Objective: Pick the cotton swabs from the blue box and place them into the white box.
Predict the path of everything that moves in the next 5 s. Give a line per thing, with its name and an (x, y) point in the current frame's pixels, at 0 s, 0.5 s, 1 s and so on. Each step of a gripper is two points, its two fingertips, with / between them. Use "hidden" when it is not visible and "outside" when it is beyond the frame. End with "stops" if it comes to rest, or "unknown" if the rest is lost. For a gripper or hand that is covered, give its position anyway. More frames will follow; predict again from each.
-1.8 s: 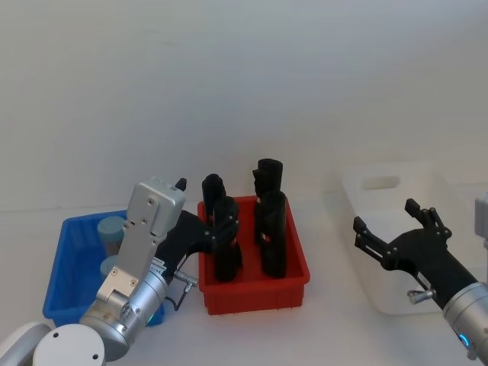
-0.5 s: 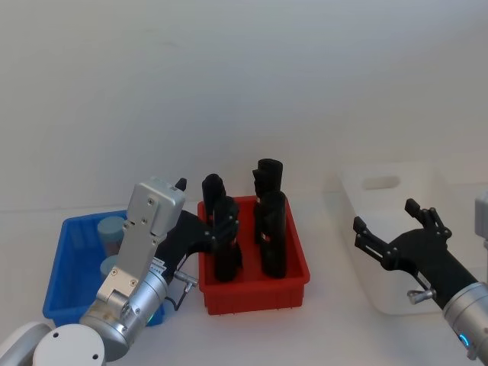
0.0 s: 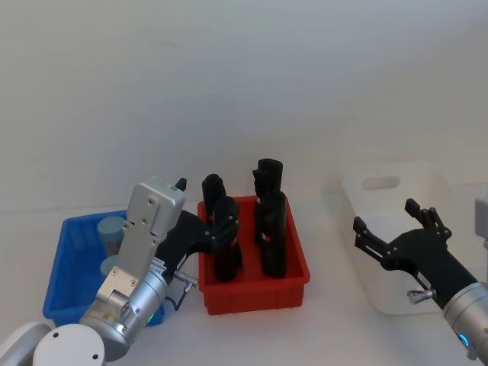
cotton swab jar with blue lid: (117, 278) (117, 278) hidden hidden (117, 278) (117, 278) (117, 278) (117, 277) (117, 274) (116, 272) (119, 262)
robot's left gripper: (182, 185)/(232, 208) (181, 185)/(230, 208) (164, 187)/(211, 207) (136, 200)/(182, 214) (106, 221)/(151, 228) (94, 237)/(138, 240) (94, 246)/(138, 247) (96, 253)/(139, 253) (97, 263)/(134, 262) (100, 267)/(129, 267) (98, 243)/(128, 245)

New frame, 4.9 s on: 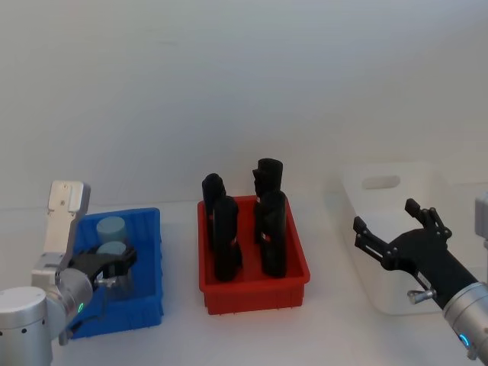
cotton swab jar with blue lid: (116, 270) (130, 233) (147, 199) (180, 187) (207, 183) (219, 181) (222, 181) stops
robot's left gripper: (98, 251)/(128, 252) (107, 208)/(137, 213) (132, 175)/(162, 185) (165, 161)/(193, 174) (199, 155)/(225, 169) (210, 153)/(236, 167) (214, 152)/(239, 167) stops
robot's right gripper: (357, 221)/(407, 203) (357, 221)/(407, 203) (357, 221)/(407, 203) (357, 221)/(407, 203) (357, 221)/(407, 203) (350, 223)/(399, 203) (311, 229)/(356, 201) (252, 230)/(293, 196) (228, 215)/(268, 184) (222, 208)/(262, 179) (214, 206)/(253, 177)

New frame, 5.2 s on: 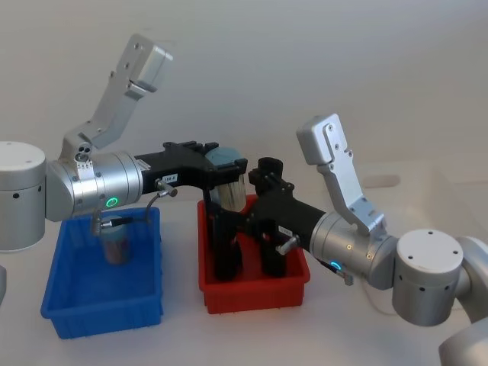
cotton swab jar with blue lid: (226, 181) (226, 181) (226, 180) (226, 179) (228, 178) (230, 176) (232, 173) (249, 175) (277, 173) (320, 168) (388, 171)
robot's right gripper: (211, 206)/(249, 176) (208, 204)/(246, 174) (209, 201)/(248, 172) (212, 195)/(243, 173) (213, 192)/(239, 173) (212, 188)/(238, 170) (216, 187)/(242, 169) (232, 189)/(259, 172) (262, 185)/(291, 170) (305, 178)/(336, 166) (370, 177)/(403, 169)

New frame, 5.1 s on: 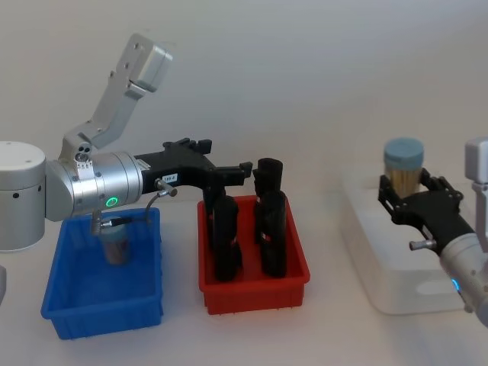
cotton swab jar with blue lid: (403, 172) (406, 180) (410, 189) (414, 197) (408, 234) (401, 271) (401, 271) (401, 271) (401, 271) hidden hidden
robot's left gripper: (208, 148)/(246, 171) (208, 148)/(246, 171) (208, 148)/(246, 171) (208, 148)/(246, 171) (208, 148)/(246, 171) (208, 148)/(246, 171) (208, 148)/(246, 171) (205, 154)/(244, 178) (197, 164)/(239, 189) (190, 174)/(236, 199) (183, 184)/(233, 208)
robot's right gripper: (384, 179)/(418, 172) (405, 186)/(437, 180) (401, 188)/(432, 183) (399, 197)/(431, 192) (392, 202)/(438, 195) (393, 203)/(438, 196) (393, 203)/(439, 196) (388, 205)/(435, 196) (374, 212)/(421, 199) (359, 220)/(408, 203) (357, 221)/(407, 203)

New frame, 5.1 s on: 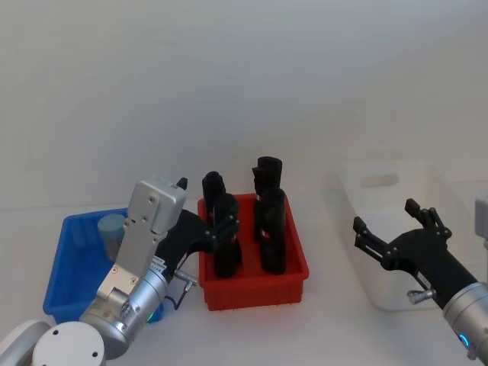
robot's right gripper: (357, 221)/(407, 203) (357, 221)/(407, 203) (357, 221)/(407, 203) (357, 221)/(407, 203) (354, 226)/(401, 207) (337, 222)/(378, 200) (308, 215)/(344, 192) (280, 220)/(312, 196) (260, 222)/(289, 199) (254, 220)/(282, 198) (259, 213)/(275, 200)

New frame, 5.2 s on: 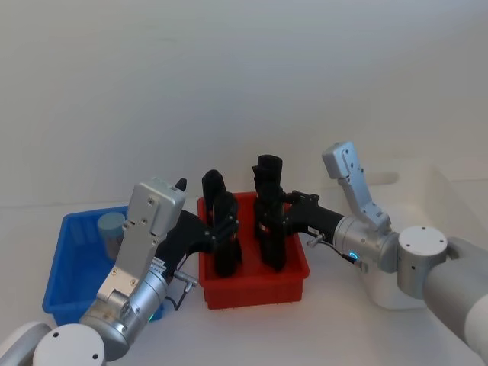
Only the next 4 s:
black roll with red label: (271, 226) (276, 201) (284, 177) (314, 170) (357, 171) (400, 173) (426, 205) (435, 240) (437, 246)
robot's right gripper: (260, 207)/(275, 195) (265, 180)/(278, 170) (273, 159)/(287, 149) (293, 140)/(308, 131) (335, 133)/(352, 127) (396, 142)/(414, 137) (421, 160)/(447, 156) (418, 170)/(464, 163) (419, 171)/(467, 164)

